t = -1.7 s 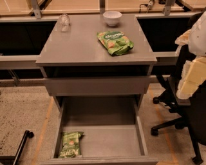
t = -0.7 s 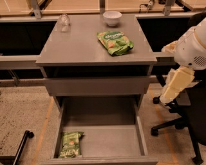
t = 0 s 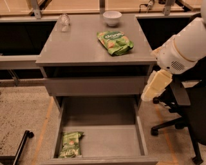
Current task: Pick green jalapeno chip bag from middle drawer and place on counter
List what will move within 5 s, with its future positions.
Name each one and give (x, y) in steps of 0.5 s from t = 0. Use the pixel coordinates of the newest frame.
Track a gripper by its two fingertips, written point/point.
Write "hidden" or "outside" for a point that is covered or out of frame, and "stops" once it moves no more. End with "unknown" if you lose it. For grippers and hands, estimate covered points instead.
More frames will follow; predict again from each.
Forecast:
robot gripper: (144, 99)/(151, 53) (133, 103)/(141, 61) (121, 106)/(128, 68) (112, 108)/(120, 73) (113, 109)/(121, 74) (105, 115)/(114, 82) (96, 121)/(104, 90) (89, 125)/(97, 95) (86, 127)/(94, 96) (81, 128)/(89, 97) (76, 129)/(85, 100)

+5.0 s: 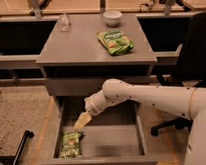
robot gripper: (76, 129)/(85, 100) (76, 131)/(85, 101) (74, 135)/(82, 108) (73, 137)/(83, 109) (72, 141)/(83, 112) (71, 144)/(82, 116) (69, 146)/(81, 121) (67, 148)/(77, 126) (66, 146)/(75, 131) (67, 140)/(71, 134) (68, 136)/(71, 131)

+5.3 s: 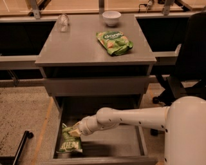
green Kettle jalapeno chip bag: (71, 140) (75, 134) (81, 128) (87, 113) (91, 92) (90, 72) (90, 68) (82, 55) (74, 42) (75, 32) (79, 26)
robot gripper: (69, 133)/(72, 128) (74, 128)/(77, 123) (81, 121)/(84, 116) (85, 105)/(87, 100) (88, 83)/(89, 77) (85, 63)/(87, 56) (85, 60)/(86, 53) (75, 47)/(76, 39) (66, 34)/(66, 26) (68, 24)/(68, 17) (72, 19)/(73, 12)

